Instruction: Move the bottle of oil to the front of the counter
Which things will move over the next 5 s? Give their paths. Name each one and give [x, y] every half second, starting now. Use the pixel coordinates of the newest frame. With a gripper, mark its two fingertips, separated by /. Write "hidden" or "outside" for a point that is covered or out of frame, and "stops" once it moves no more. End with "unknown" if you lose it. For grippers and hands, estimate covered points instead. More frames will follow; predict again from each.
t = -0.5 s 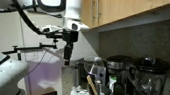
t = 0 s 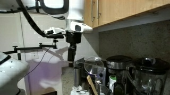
dark green glass oil bottle: [118, 93] [118, 93] [118, 93] [118, 93] [118, 93] [118, 93] [118, 92] [118, 91] [116, 83] [112, 72] [113, 63]
gripper: [72, 67]/[73, 59] [93, 74]/[91, 65] [111, 81]/[105, 72] [119, 85]/[112, 75] [122, 82]/[115, 73] [122, 83]/[118, 77] [121, 82]/[118, 78] [121, 79]/[118, 76] [119, 69]/[117, 66] [115, 53]/[112, 51] [115, 40]/[112, 39]

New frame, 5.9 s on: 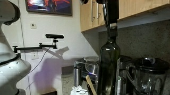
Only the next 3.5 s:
dark green glass oil bottle: [109, 74] [107, 93] [102, 94] hidden hidden hidden hidden hidden
gripper: [115, 37]/[113, 37] [113, 69]/[112, 65] [106, 84]/[105, 79] [99, 94]/[99, 88] outside outside outside/[100, 89] [100, 90]/[100, 75]

